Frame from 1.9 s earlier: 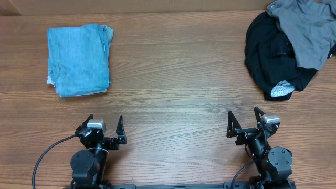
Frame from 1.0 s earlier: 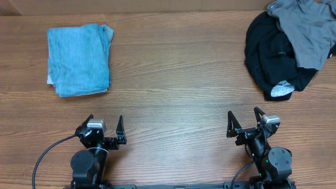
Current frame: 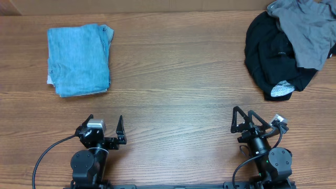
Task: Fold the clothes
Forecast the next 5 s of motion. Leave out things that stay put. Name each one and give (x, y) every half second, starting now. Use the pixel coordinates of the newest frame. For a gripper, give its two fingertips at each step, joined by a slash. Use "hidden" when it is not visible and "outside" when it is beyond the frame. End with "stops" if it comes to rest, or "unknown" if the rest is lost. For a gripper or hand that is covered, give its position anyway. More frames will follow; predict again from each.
grey shorts: (308, 29) (308, 29) (308, 29) (308, 29) (308, 29) (308, 28) (309, 20) (287, 21) (220, 65) (183, 35) (176, 57)
robot's right gripper: (235, 108)/(249, 112) (240, 83)/(261, 88) (257, 32)/(284, 41) (288, 16)/(314, 27) (286, 29)/(309, 36) (298, 37)/(302, 38) (308, 23)/(308, 23) outside outside outside (188, 33)/(219, 22)

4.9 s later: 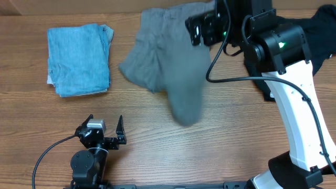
robot's left gripper: (93, 116)/(121, 117) (93, 116)/(120, 117) (93, 116)/(120, 117) (104, 108)/(131, 115) (119, 69)/(146, 77) (143, 70)/(143, 70) (140, 80)/(140, 80) stops
robot's right gripper: (186, 24)/(217, 13) (222, 45)/(252, 48) (216, 73)/(241, 78) (204, 69)/(226, 74) (244, 63)/(261, 74) (252, 75)/(253, 76) (225, 103)/(235, 110) (197, 120)/(211, 121) (188, 127)/(206, 124) (179, 124)/(200, 116) (212, 118)/(213, 118)

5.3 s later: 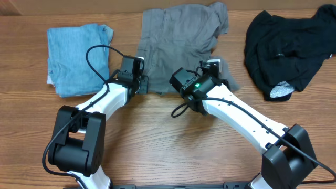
grey shorts: (182, 53) (180, 57) (182, 67) (182, 67) (182, 67) (182, 67) (182, 67) (182, 67) (188, 67) (197, 66) (198, 67)
black garment: (289, 50) (289, 50) (289, 50) (289, 50) (301, 66) (305, 73) stops
robot's left gripper: (140, 82)/(140, 82) (137, 97)/(137, 97) (136, 105)/(136, 105) (137, 106)/(137, 106) (139, 105)/(139, 105) (139, 104)/(139, 104) (139, 104)/(139, 104) (139, 104)/(139, 104) (139, 104)/(139, 104) (143, 105)/(143, 105) (143, 106)/(143, 106)
robot's right gripper: (221, 88)/(229, 88) (221, 84)/(247, 93) (240, 63)/(262, 79) (266, 47)/(266, 47) (288, 88)/(288, 88) (302, 80)/(302, 80) (226, 35)/(226, 35) (210, 25)/(223, 29) (207, 30)/(207, 30) (227, 5)/(251, 12) (247, 22)/(259, 36)

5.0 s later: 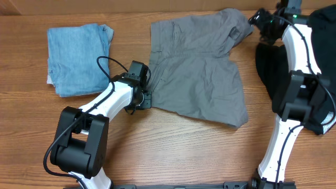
robot's left gripper: (143, 106)/(143, 106) (143, 106)/(143, 106) (142, 106)/(142, 106) (140, 108)/(140, 108) (139, 109)/(139, 109) (139, 109)/(139, 109) (139, 109)/(139, 109) (139, 109)/(139, 109) (139, 109)/(139, 109) (137, 110)/(137, 110) (132, 112)/(132, 112)
robot's right gripper: (249, 19)/(262, 33) (232, 28)/(238, 38) (243, 34)/(243, 34) (260, 23)/(275, 34) (254, 48)/(261, 55) (236, 40)/(246, 49) (245, 12)/(254, 23) (255, 33)/(259, 37) (236, 44)/(236, 44) (243, 51)/(243, 51) (263, 58)/(263, 58)

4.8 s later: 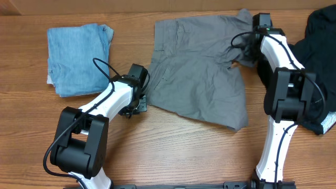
grey shorts: (203, 67) (203, 67) (203, 67) (203, 67) (191, 76) (187, 79) stops
robot's left gripper: (134, 112)/(134, 112) (132, 101)/(132, 101) (151, 80)/(151, 80) (154, 87)/(154, 87) (140, 107)/(140, 107) (138, 110)/(138, 110) stops
robot's right gripper: (258, 56)/(258, 56) (269, 39)/(269, 39) (266, 41)/(266, 41) (259, 91)/(259, 91) (253, 110)/(253, 110) (229, 122)/(248, 139) (227, 120)/(237, 130) (248, 109)/(248, 109) (255, 94)/(275, 112) (236, 113)/(251, 130) (231, 102)/(244, 116)

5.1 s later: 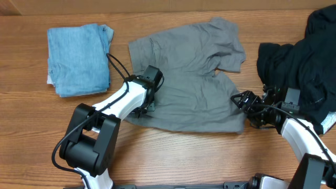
grey shorts: (187, 79) (187, 80) (187, 80) (187, 80) (187, 77) (188, 77) (189, 81) (187, 82) (186, 84) (186, 86) (186, 88)
robot's left gripper: (137, 111)/(138, 111) (137, 113)/(137, 113) (136, 113)/(136, 113) (136, 113)/(136, 113) (136, 113)/(136, 113) (136, 114)/(136, 114) (136, 115)/(136, 115) (134, 117)/(134, 117) (132, 119)/(132, 119) (130, 121)/(130, 121) (133, 115)/(133, 115)
robot's right gripper: (232, 98)/(243, 111) (237, 67)/(246, 72) (250, 105)/(262, 119) (235, 106)/(246, 120) (236, 96)/(237, 98) (249, 79)/(254, 84) (265, 73)/(269, 76) (240, 45)/(240, 45) (233, 61)/(233, 61) (238, 72)/(238, 72) (254, 27)/(254, 27)

